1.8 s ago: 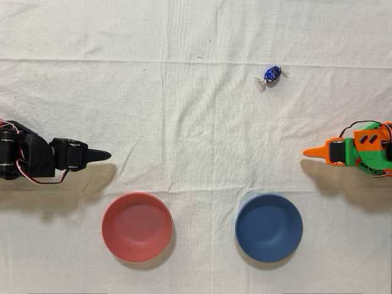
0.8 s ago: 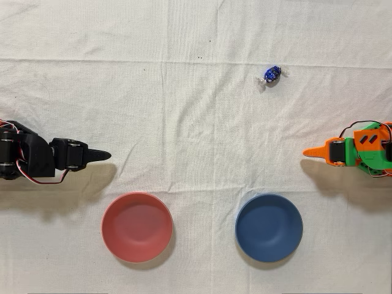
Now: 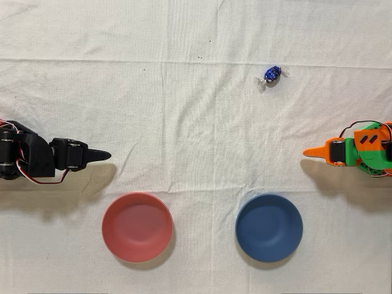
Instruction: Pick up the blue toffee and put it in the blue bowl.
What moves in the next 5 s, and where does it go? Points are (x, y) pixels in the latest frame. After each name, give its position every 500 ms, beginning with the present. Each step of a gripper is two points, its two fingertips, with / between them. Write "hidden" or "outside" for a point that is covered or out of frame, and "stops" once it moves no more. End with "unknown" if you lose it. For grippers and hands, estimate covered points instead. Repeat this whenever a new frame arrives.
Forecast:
gripper: (298, 154)/(298, 154) (299, 149)/(299, 149) (298, 122)/(298, 122) (293, 88)/(293, 88) (287, 66)/(288, 68) (282, 62)/(289, 75) (276, 67)/(287, 84) (268, 70)/(280, 87) (266, 73)/(278, 88) (259, 73)/(269, 84) (260, 72)/(273, 87)

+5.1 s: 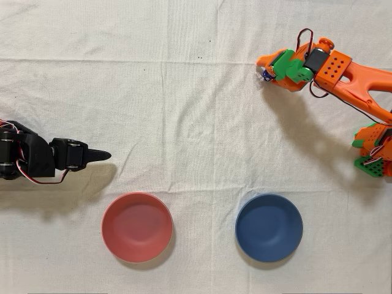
blue wrapped toffee: (271, 73) (273, 78) (276, 83) (279, 88) (271, 146) (264, 205) (263, 227) (259, 236) (252, 228) stops
gripper: (261, 73)/(274, 88) (263, 72)/(271, 80) (263, 73)/(269, 78) (267, 83)/(274, 87) (259, 130)/(266, 130) (255, 210)/(260, 205) (262, 254)/(267, 247) (256, 244)/(262, 238) (258, 240)/(280, 221) (266, 226)/(290, 208) (277, 188)/(278, 187)

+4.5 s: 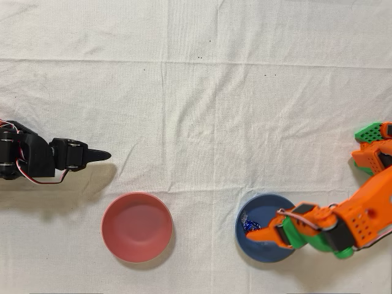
gripper: (266, 226)/(290, 208) (277, 188)/(278, 187) (290, 149)/(290, 149) (299, 144)/(299, 144) (295, 144)/(295, 144) (297, 145)/(297, 145) stops

